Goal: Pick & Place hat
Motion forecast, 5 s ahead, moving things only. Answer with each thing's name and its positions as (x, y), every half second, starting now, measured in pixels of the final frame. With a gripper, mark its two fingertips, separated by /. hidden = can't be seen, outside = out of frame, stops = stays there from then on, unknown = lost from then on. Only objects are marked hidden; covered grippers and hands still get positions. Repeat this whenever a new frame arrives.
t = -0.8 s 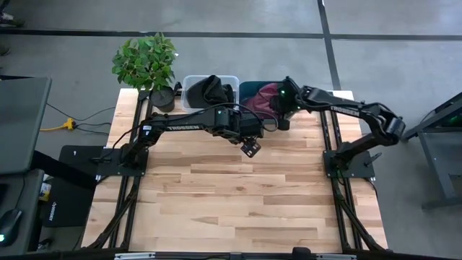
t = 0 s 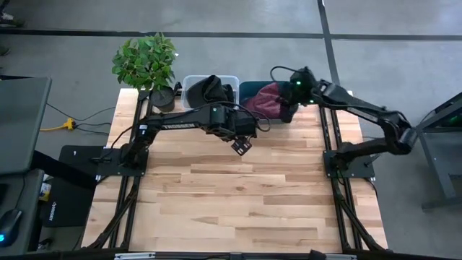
robot's left gripper: (228, 130)/(238, 140) (220, 119)/(232, 129) (218, 121)/(229, 129) (202, 132)/(208, 135) (184, 130)/(183, 134) (179, 134)/(177, 138) (184, 142)/(180, 145) (185, 147)/(184, 150) (187, 150)/(186, 154) stops
robot's right gripper: (274, 100)/(274, 100) (292, 105)/(292, 105) (306, 115)/(306, 115) (313, 125)/(313, 125) (323, 124)/(323, 124) (307, 120)/(307, 120) (304, 117)/(304, 117) (303, 119)/(303, 119) (301, 127)/(301, 127) (293, 124)/(293, 124) (291, 131)/(291, 131)

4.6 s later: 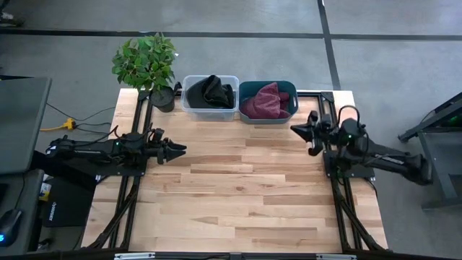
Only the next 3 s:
robot's right gripper: (291, 127)/(291, 127) (293, 130)/(293, 130) (290, 141)/(290, 141) stops

